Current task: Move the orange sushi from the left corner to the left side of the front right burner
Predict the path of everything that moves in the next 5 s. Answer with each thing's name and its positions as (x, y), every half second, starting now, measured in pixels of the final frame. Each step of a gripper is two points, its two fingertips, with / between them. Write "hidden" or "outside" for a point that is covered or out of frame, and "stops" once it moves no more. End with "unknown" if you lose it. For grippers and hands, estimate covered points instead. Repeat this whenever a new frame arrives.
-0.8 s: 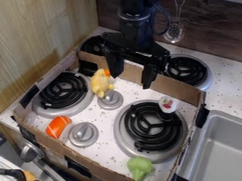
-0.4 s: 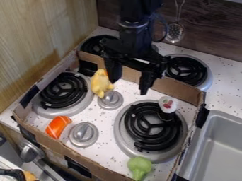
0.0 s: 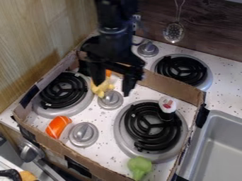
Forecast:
orange salmon sushi: (59, 127) (59, 127) (59, 127) (58, 127) (58, 127) (58, 126) (54, 106) (79, 86) (106, 76) (106, 92) (106, 108)
black robot gripper: (98, 85)/(126, 96) (68, 93)/(95, 103) (49, 106)/(76, 115) (44, 114)/(69, 122) (47, 118)/(70, 127) (51, 122)/(71, 131) (46, 106)/(67, 114) (72, 85)/(93, 94) (99, 76)/(119, 85) (99, 91)/(118, 100) (99, 106)/(118, 115)

